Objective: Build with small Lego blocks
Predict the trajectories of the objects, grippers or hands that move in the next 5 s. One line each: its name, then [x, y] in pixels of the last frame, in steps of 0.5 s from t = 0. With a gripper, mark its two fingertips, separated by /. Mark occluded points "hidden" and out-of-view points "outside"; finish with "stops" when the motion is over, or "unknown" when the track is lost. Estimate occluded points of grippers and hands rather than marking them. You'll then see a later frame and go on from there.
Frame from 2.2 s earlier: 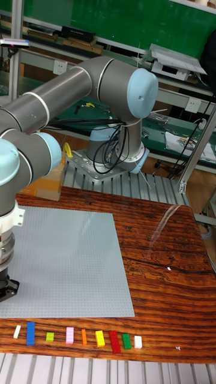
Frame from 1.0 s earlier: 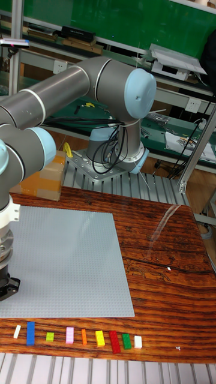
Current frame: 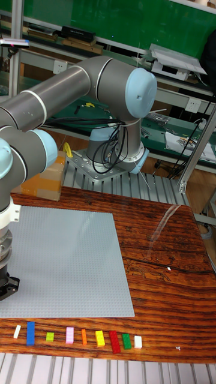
black two-finger gripper: [0, 306]/[0, 308] [0, 306]/[0, 308] [0, 305]/[0, 307] [0, 302]/[0, 304] [0, 301]/[1, 304] [0, 307]/[5, 310] [2, 320]/[14, 323] [5, 329]/[17, 333] [8, 333]/[20, 337] [11, 334]/[22, 338] [11, 334]/[22, 337]

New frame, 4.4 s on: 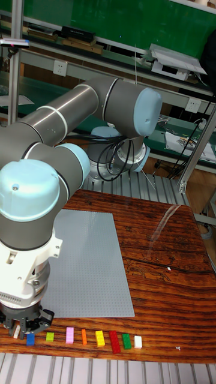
narrow white Lego brick: [17, 332] [17, 332] [17, 332] [17, 332] [16, 332] [15, 329] [11, 322] [7, 314] [4, 309] [2, 303] [1, 299]
black two-finger gripper: [10, 334]/[22, 338] [11, 334]/[22, 337] [11, 334]/[23, 336] [12, 334]/[22, 336] [12, 334]/[20, 336] [11, 332]/[17, 334] [7, 325]/[14, 327] [3, 318]/[10, 320] [2, 312]/[7, 314] [1, 306]/[4, 308] [0, 303]/[3, 304]

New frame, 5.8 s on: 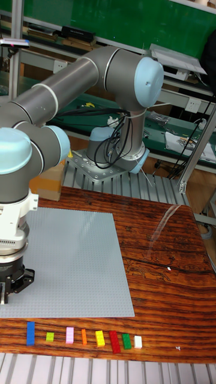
narrow white Lego brick: [3, 298] [4, 301] [5, 304] [5, 305] [5, 305] [4, 304] [2, 303] [0, 303] stops
black two-finger gripper: [0, 302]/[6, 302] [1, 305]/[7, 305] [2, 308]/[8, 309] [2, 309]/[8, 309] [2, 309]/[8, 309] [1, 308]/[9, 309] [1, 306]/[9, 308] [0, 305]/[10, 307] [0, 310]/[17, 312] [7, 317]/[26, 319] [14, 324]/[33, 326]

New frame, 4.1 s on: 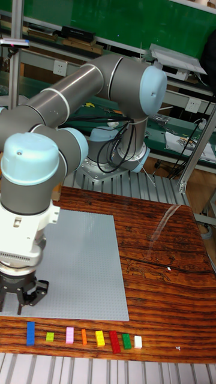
black two-finger gripper: [0, 311]/[19, 313] [8, 318]/[27, 320] [16, 325]/[35, 327] [19, 328]/[37, 330] [21, 330]/[37, 331] [24, 332]/[37, 332] [23, 331]/[37, 331] [22, 330]/[36, 330] [22, 330]/[36, 330] [22, 332]/[36, 332] [19, 332]/[32, 332]

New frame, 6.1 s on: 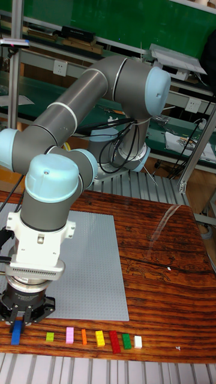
long blue Lego brick: [17, 333] [13, 321] [10, 310] [10, 309] [10, 307] [8, 306] [5, 304] [5, 302] [8, 299] [11, 297] [11, 299]
black two-finger gripper: [11, 332]/[22, 333] [8, 320]/[19, 321] [6, 309]/[16, 311] [6, 308]/[16, 309] [5, 306]/[16, 307] [4, 305]/[14, 306] [2, 303]/[11, 305] [1, 301]/[10, 303] [4, 298]/[14, 299] [7, 296]/[17, 298] [7, 298]/[17, 299]

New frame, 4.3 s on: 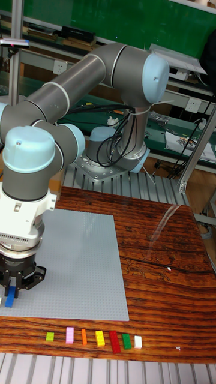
long blue Lego brick: [10, 297] [11, 298] [11, 300] [11, 301] [11, 303] [11, 306] [10, 306] [5, 304] stops
gray Lego baseplate: [46, 262] [46, 262] [46, 262] [46, 262] [47, 263] [48, 266] [47, 266] [44, 266] stops
black two-finger gripper: [6, 296]/[17, 297] [7, 298]/[17, 299] [7, 300]/[17, 300] [7, 301]/[17, 302] [7, 302]/[17, 303] [7, 305]/[18, 306] [6, 305]/[18, 306] [1, 303]/[17, 304] [0, 300]/[14, 302] [0, 298]/[11, 300] [6, 299]/[9, 300]

